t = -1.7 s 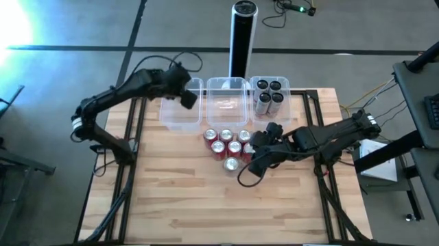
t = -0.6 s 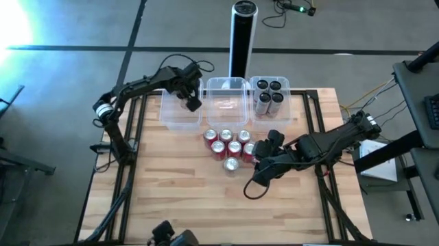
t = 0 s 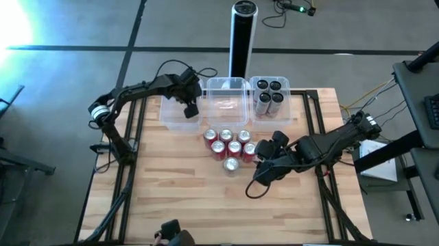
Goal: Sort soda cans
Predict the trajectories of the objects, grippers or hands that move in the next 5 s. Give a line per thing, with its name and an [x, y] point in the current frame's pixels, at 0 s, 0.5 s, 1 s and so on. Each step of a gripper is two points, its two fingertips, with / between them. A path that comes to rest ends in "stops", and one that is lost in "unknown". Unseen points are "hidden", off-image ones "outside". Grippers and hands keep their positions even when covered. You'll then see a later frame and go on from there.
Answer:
robot's left gripper: [191, 97]/[195, 107] [190, 96]/[194, 106] [191, 96]/[196, 105] [190, 97]/[196, 106] [191, 90]/[197, 100] [191, 93]/[197, 102] [190, 94]/[196, 104] [188, 92]/[193, 102] [180, 100]/[185, 110] [171, 111]/[175, 121] [170, 106]/[174, 117]

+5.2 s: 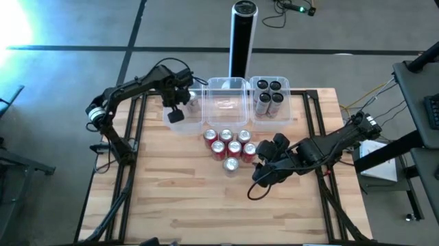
silver soda can: [231, 167] [231, 167] [231, 167] [231, 167] [231, 167] [231, 167] [231, 167] [227, 169] [222, 174] [220, 178] [219, 181]
robot's left gripper: [171, 108]/[175, 119] [168, 102]/[170, 114] [169, 103]/[170, 116] [167, 100]/[168, 113] [188, 101]/[191, 114] [211, 142]/[212, 158] [215, 163]/[218, 178] [217, 170]/[221, 184] [214, 170]/[218, 184] [216, 173]/[219, 187] [218, 173]/[222, 187]
robot's right gripper: [253, 162]/[259, 152] [253, 162]/[259, 152] [252, 163]/[258, 152] [253, 162]/[259, 153] [252, 160]/[259, 150] [250, 172]/[255, 159] [244, 177]/[246, 164] [236, 173]/[237, 161] [227, 181]/[226, 168] [222, 185]/[222, 172] [222, 185]/[222, 171]

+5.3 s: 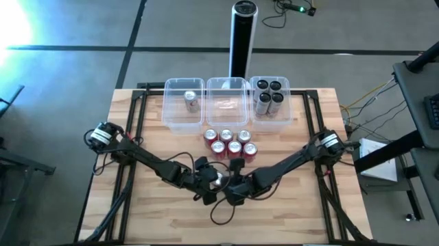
silver soda can: [218, 180] [218, 179] [216, 177] [197, 147] [183, 115] [183, 108] [185, 111] [185, 111] [187, 109] stops
robot's left gripper: [219, 174]/[222, 188] [221, 171]/[225, 185] [220, 168]/[223, 180] [201, 147]/[206, 160] [179, 96]/[188, 104] [183, 94]/[193, 101] [186, 102]/[196, 107] [185, 100]/[195, 106] [188, 98]/[195, 106] [187, 100]/[194, 108] [189, 102]/[197, 109]
robot's right gripper: [226, 185]/[226, 170] [237, 176]/[239, 162] [237, 171]/[241, 158] [242, 164]/[247, 153] [242, 165]/[246, 154] [242, 171]/[246, 161] [245, 174]/[249, 164] [246, 174]/[249, 163] [248, 174]/[253, 164] stops

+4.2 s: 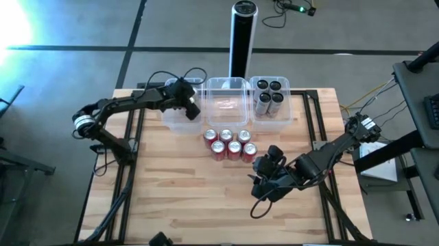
red soda can: [249, 152] [249, 152] [249, 152] [249, 152] [249, 152] [249, 152] [249, 152] [249, 153] [249, 153] [252, 166] [231, 127]
robot's left gripper: [187, 98]/[194, 105] [188, 100]/[195, 107] [190, 103]/[198, 110] [189, 100]/[197, 108] [197, 93]/[205, 103] [214, 131]/[219, 144] [215, 149]/[219, 163] [217, 148]/[220, 163] [211, 146]/[215, 161] [185, 138]/[187, 154] [185, 135]/[188, 148]
robot's right gripper: [248, 174]/[253, 164] [249, 173]/[253, 162] [249, 173]/[253, 162] [249, 173]/[253, 162] [254, 145]/[267, 135] [249, 145]/[264, 138] [247, 150]/[261, 142] [244, 153]/[255, 142] [243, 156]/[254, 146] [247, 168]/[255, 158] [231, 133]/[239, 122]

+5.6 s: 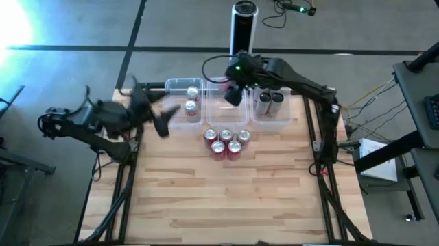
red soda can: [230, 85] [230, 93] [230, 99] stops
robot's left gripper: [172, 93]/[181, 105] [156, 51]/[169, 60] [178, 58]/[188, 69] [175, 62]/[184, 73] [171, 60]/[181, 71] [179, 70]/[187, 81] [169, 92]/[172, 105] [178, 108]/[180, 119] [182, 115]/[184, 126] stops
robot's right gripper: [228, 90]/[234, 78] [227, 99]/[231, 88] [229, 104]/[233, 94] [229, 104]/[233, 93] [229, 98]/[236, 84] [227, 115]/[229, 98] [235, 153]/[238, 136] [232, 152]/[235, 135] [231, 155]/[234, 139] [229, 156]/[232, 141] [231, 157]/[233, 144]

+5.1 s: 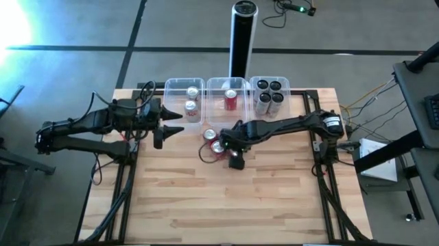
red soda can: [233, 155] [234, 158] [232, 158] [230, 159] [207, 139] [216, 106] [226, 103] [230, 107] [230, 109] stops
robot's left gripper: [183, 118]/[184, 128] [183, 118]/[184, 128] [183, 118]/[184, 128] [175, 115]/[176, 126] [166, 110]/[167, 122] [168, 113]/[169, 125] [165, 110]/[167, 121] [164, 111]/[167, 121] [164, 109]/[167, 120] [163, 110]/[166, 120] [159, 110]/[163, 119]
robot's right gripper: [233, 160]/[236, 147] [234, 161]/[237, 148] [230, 162]/[234, 148] [229, 166]/[233, 155] [209, 139]/[214, 126] [215, 98]/[224, 88] [221, 109]/[230, 101] [224, 110]/[233, 102] [224, 111]/[233, 103] [224, 109]/[233, 101] [224, 113]/[232, 105]

